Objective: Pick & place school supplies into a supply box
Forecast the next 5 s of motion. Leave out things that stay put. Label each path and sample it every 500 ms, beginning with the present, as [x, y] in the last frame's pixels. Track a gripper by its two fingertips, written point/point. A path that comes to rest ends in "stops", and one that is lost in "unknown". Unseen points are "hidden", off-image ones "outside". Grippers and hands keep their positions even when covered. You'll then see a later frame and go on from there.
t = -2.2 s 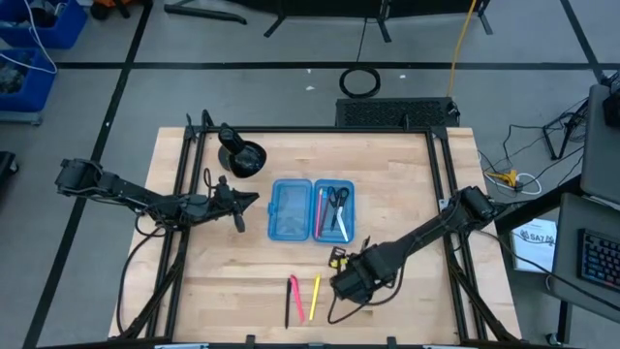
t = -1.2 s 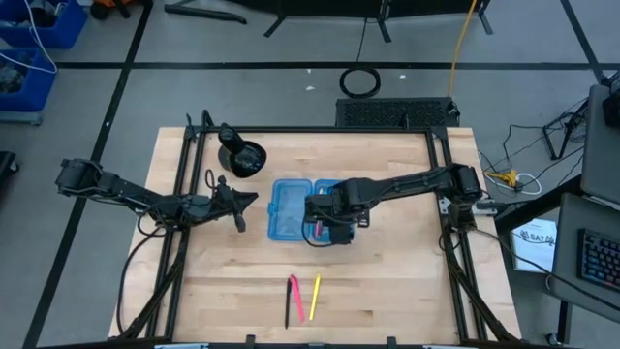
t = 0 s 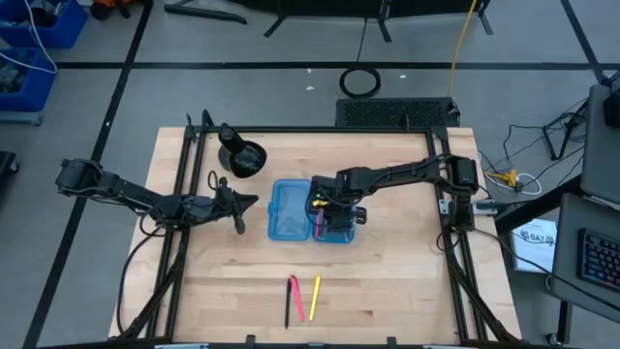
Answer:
robot's left gripper: [258, 197]/[259, 198] [258, 197]/[259, 198] [258, 197]/[259, 198] [259, 199]/[260, 201] [260, 201]/[260, 202] [262, 210]/[262, 212] [262, 219]/[262, 221] [266, 208]/[266, 210] [265, 236]/[266, 238] [281, 297]/[283, 298] [285, 302]/[287, 304]
robot's right gripper: [328, 223]/[326, 223] [328, 219]/[327, 218] [331, 221]/[329, 220] [329, 216]/[324, 215] [337, 209]/[336, 205] [381, 227]/[381, 227] [380, 225]/[380, 225] [380, 228]/[379, 228] [383, 228]/[383, 228] [386, 238]/[386, 238] [386, 238]/[386, 238]

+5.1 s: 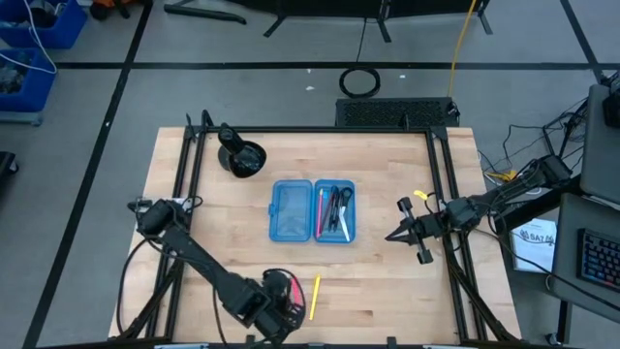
black pen: hidden [288, 303] [288, 303] hidden hidden [273, 288] [292, 261] [323, 222] [336, 206] stops
robot's left gripper: [286, 303]/[290, 305] [283, 301]/[295, 307] [281, 302]/[292, 308] [284, 301]/[285, 302] [281, 291]/[283, 292] [275, 296]/[277, 297] [290, 267]/[291, 268] [330, 214]/[332, 215] [338, 210]/[340, 210] [327, 206]/[328, 206] [326, 209]/[328, 209]

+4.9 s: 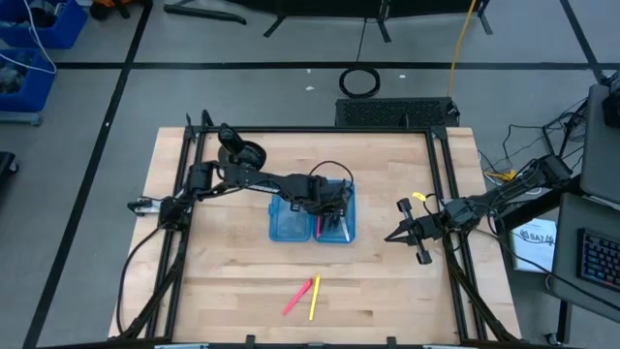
robot's left gripper: [326, 209]/[328, 209] [324, 209]/[332, 211] [315, 240]/[321, 247] [283, 272]/[288, 283] [283, 286]/[288, 296] [291, 296]/[297, 312] [291, 289]/[298, 305] [287, 290]/[295, 304] [289, 291]/[294, 302] [283, 274]/[286, 286] [289, 283]/[289, 285]

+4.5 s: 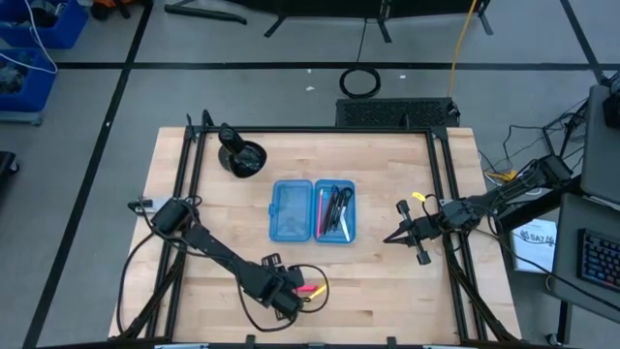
pink highlighter: [295, 290] [300, 290] [305, 290] [313, 266] [324, 225] [329, 210] stops
robot's left gripper: [283, 274]/[286, 286] [289, 283]/[289, 285] [293, 286]/[293, 288] [315, 277]/[317, 278] [331, 225]/[333, 225] [329, 215]/[330, 215] [334, 216]/[336, 217] [329, 222]/[339, 227] [274, 215]/[282, 229] [249, 215]/[251, 219] [261, 233]/[261, 233]

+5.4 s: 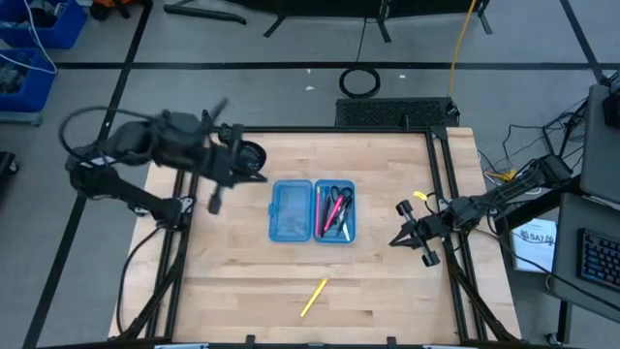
yellow highlighter: [314, 298] [314, 298] [314, 298] [314, 298] [314, 298] hidden hidden hidden hidden hidden [343, 249]
robot's left gripper: [269, 180]/[269, 180] [242, 180]/[242, 180] [241, 208]/[241, 208] [247, 214]/[246, 215] [246, 212]/[246, 215] [247, 214]/[247, 216] [248, 216]/[248, 218] stops
robot's right gripper: [391, 243]/[391, 243] [390, 243]/[390, 243] [380, 223]/[380, 223] [339, 234]/[339, 234] [314, 286]/[312, 281] [306, 310]/[299, 300] [307, 309]/[300, 300] [311, 309]/[304, 301] [315, 304]/[314, 303] [330, 286]/[329, 285] [341, 253]/[340, 253]

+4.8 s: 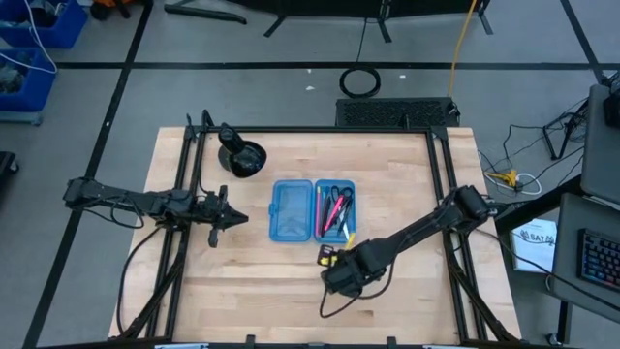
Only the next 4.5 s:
yellow highlighter: [344, 254] [341, 241] [339, 228] [336, 214] [339, 206] stops
robot's left gripper: [248, 218]/[248, 220] [248, 218]/[248, 220] [248, 219]/[248, 221] [248, 222]/[247, 224] [248, 222]/[247, 224] [248, 222]/[247, 224] [248, 222]/[248, 224] [248, 215]/[247, 217] [247, 214]/[247, 214] [242, 203]/[242, 203]
robot's right gripper: [341, 263]/[340, 262] [338, 236]/[337, 236] [328, 224]/[327, 224] [330, 226]/[329, 225] [333, 213]/[332, 212] [337, 213]/[332, 210] [332, 198]/[327, 193] [372, 200]/[372, 199] [380, 212]/[380, 212] [380, 208]/[380, 208]

